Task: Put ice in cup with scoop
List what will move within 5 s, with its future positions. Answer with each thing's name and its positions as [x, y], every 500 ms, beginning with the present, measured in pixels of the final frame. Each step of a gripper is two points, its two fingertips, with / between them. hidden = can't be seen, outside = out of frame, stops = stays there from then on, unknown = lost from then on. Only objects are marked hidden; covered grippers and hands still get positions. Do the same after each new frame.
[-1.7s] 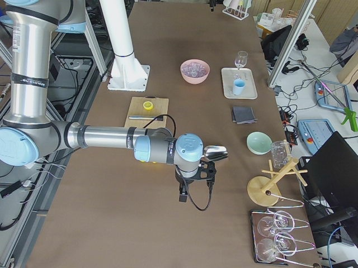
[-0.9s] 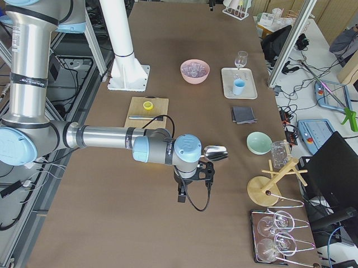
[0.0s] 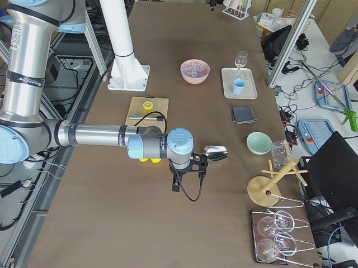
metal scoop: [211, 154] [211, 154] [211, 154] [211, 153] [211, 152] [210, 150] [210, 146] [212, 128] [214, 110] [210, 92] [204, 78]
left gripper: [176, 190]/[177, 170] [182, 181]/[182, 162] [188, 172]/[187, 154] [193, 164]/[192, 147] [193, 161]/[191, 148] [192, 159]/[191, 149] [192, 154]/[191, 147] [197, 137]/[195, 132] [201, 120]/[199, 116] [201, 100]/[198, 97] [199, 83]/[196, 82]
right gripper: [213, 11]/[215, 7] [211, 15]/[215, 10] [210, 18]/[215, 14] [209, 22]/[215, 18] [206, 29]/[214, 26] [203, 36]/[212, 33] [200, 44]/[211, 41] [193, 51]/[205, 50] [187, 59]/[199, 58] [187, 62]/[197, 62] [189, 62]/[195, 62]

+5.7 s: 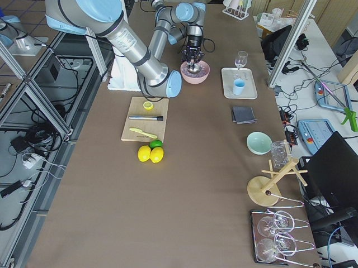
left gripper: [193, 67]/[190, 67] [191, 66]/[188, 66] [189, 66]/[187, 66] [193, 67]/[190, 67] [194, 70]/[191, 70] [194, 73]/[190, 73] [193, 76]/[190, 75] [192, 79]/[189, 77] stops

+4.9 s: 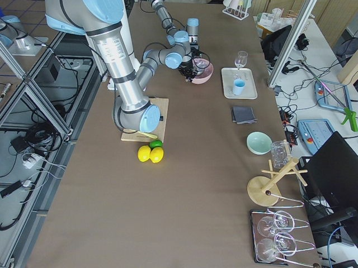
metal scoop: [199, 73] [200, 71] [201, 70] [208, 72] [220, 75] [230, 78] [230, 78] [231, 78] [230, 84] [224, 101] [218, 119]
left gripper: [191, 80]/[189, 78] [192, 80]/[190, 77] [193, 79]/[190, 77] [199, 80]/[197, 78] [210, 81]/[207, 79] [219, 81]/[216, 79] [221, 80]/[219, 78] [224, 79]/[221, 77] [222, 84]/[220, 81] [211, 101]/[210, 98] [200, 118]/[200, 114]

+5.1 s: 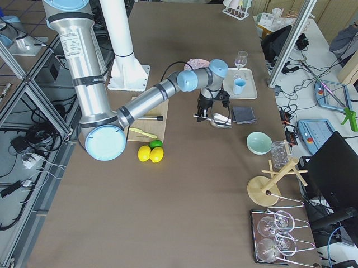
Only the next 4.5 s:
metal scoop: [217, 121] [204, 149] [200, 161] [198, 167] stops
left gripper: [199, 120]/[199, 116] [185, 149]/[185, 144] [180, 163]/[180, 158] [180, 170]/[180, 161] [181, 175]/[182, 160] [180, 182]/[180, 165] [179, 188]/[180, 169] stops

